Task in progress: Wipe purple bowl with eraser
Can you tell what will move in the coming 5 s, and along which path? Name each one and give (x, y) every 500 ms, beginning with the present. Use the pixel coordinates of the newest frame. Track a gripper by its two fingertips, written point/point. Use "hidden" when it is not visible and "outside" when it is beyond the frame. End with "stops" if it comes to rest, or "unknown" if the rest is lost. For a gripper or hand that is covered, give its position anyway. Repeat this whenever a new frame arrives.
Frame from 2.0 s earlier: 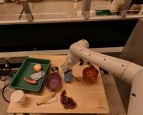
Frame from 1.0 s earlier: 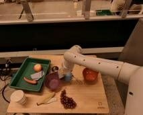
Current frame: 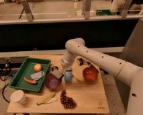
grey eraser: (57, 74) (56, 81) (55, 83) (53, 84) (54, 82) (54, 79) (59, 78) (60, 83) (53, 85) (49, 83) (47, 80)
robot's right gripper: (61, 73)/(60, 73) (60, 79)/(59, 79) (58, 81)/(57, 82) (55, 83)/(54, 84) (52, 80)/(51, 80) (55, 76)/(54, 76) (60, 75)/(60, 76) (61, 79)/(60, 80) (55, 82)/(54, 83) (49, 83)/(48, 83) (47, 77)/(46, 78)

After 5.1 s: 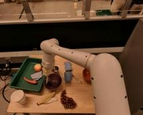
grey eraser: (46, 79) (53, 77) (57, 75) (60, 80) (56, 84) (50, 85) (48, 81) (52, 77) (58, 76) (59, 81) (56, 84)
robot's right gripper: (47, 77)/(46, 77) (53, 73)/(52, 74) (58, 72)/(57, 72) (62, 77)/(61, 78) (56, 81)/(55, 81) (49, 83)/(48, 84) (47, 78)/(47, 78) (53, 74)/(52, 75) (60, 73)/(59, 73) (60, 78)/(59, 79) (56, 82)/(55, 82)

